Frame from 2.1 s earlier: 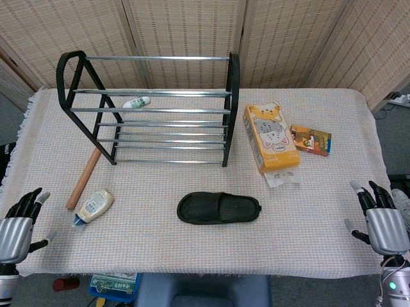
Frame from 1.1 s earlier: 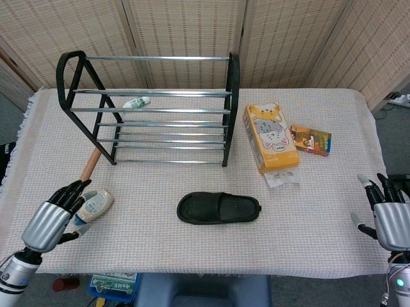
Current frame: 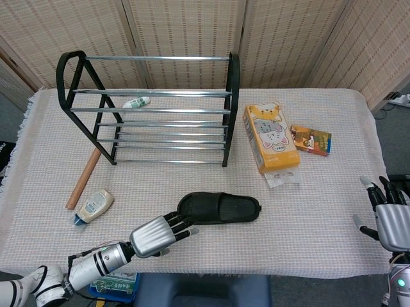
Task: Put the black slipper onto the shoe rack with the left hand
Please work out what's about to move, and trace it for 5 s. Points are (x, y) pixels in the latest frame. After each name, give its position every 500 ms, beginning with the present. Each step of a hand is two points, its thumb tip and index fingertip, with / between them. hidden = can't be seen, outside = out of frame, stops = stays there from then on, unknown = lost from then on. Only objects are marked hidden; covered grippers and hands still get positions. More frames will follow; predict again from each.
black slipper: (218, 208) (218, 208) (218, 208) (206, 195) (189, 183) (189, 183) (189, 183) (187, 184) (185, 188) stops
left robot hand: (168, 251)/(198, 230) (175, 249)/(206, 228) (186, 261)/(209, 231) (175, 247)/(193, 215) (161, 236)/(176, 203) (178, 235)/(196, 202) (190, 222)/(204, 194) (187, 216)/(202, 194) (180, 222)/(191, 207) (180, 226)/(200, 206) (193, 223)/(220, 200)
right robot hand: (355, 216)/(362, 177) (356, 216)/(364, 178) (358, 217)/(366, 178) (360, 217)/(369, 179) (361, 219)/(371, 180) (362, 221)/(373, 182) (364, 223)/(376, 184) (367, 225)/(378, 186) stops

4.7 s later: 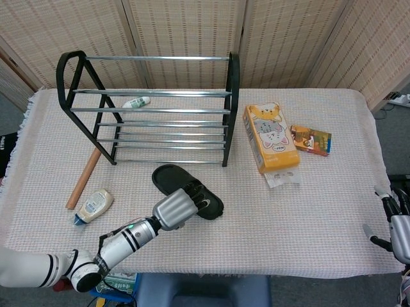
black slipper: (186, 191) (186, 191) (186, 191) (186, 191) (179, 191) (170, 194) (167, 196) (167, 196) (167, 196) (166, 197) (168, 199)
left robot hand: (183, 225)/(209, 201) (199, 222)/(227, 199) (207, 220)/(232, 200) (208, 226)/(228, 204) (199, 233)/(217, 210) (182, 239)/(201, 216) (174, 237)/(193, 220) (171, 233)/(189, 220) (171, 231)/(188, 218) (172, 230)/(190, 219) (174, 232)/(191, 223)
right robot hand: (365, 225)/(376, 187) (368, 228)/(381, 189) (373, 230)/(386, 191) (376, 231)/(391, 192) (375, 232)/(390, 193) (371, 231)/(385, 192) (365, 229)/(378, 190) stops

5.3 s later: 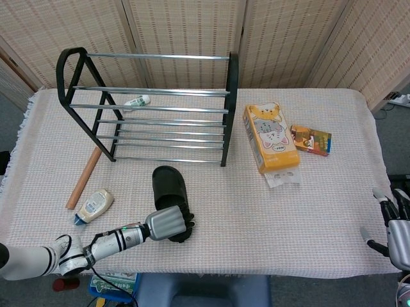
black slipper: (172, 203) (162, 198) (172, 175) (176, 159) (179, 149) (174, 144) stops
left robot hand: (176, 234)/(192, 228) (167, 232)/(183, 225) (179, 212)/(193, 205) (184, 193)/(199, 187) (187, 182)/(201, 175) (184, 175)/(199, 168) (182, 177)/(197, 167) (182, 190)/(198, 183) (182, 200)/(197, 193) (178, 196)/(192, 188) (171, 195)/(186, 186)
right robot hand: (361, 228)/(374, 189) (360, 228)/(373, 189) (365, 230)/(377, 191) (365, 229)/(378, 190) (369, 231)/(382, 191) (368, 229)/(382, 189) (367, 229)/(381, 189) (366, 229)/(380, 189) (368, 230)/(382, 190) stops

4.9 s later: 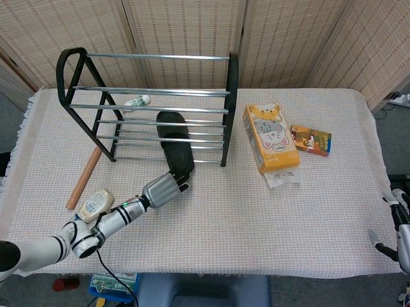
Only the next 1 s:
left robot hand: (175, 194)/(189, 185) (157, 200)/(175, 187) (92, 219)/(105, 177)
right robot hand: (370, 232)/(385, 191) (369, 228)/(383, 189) (354, 228)/(361, 189)

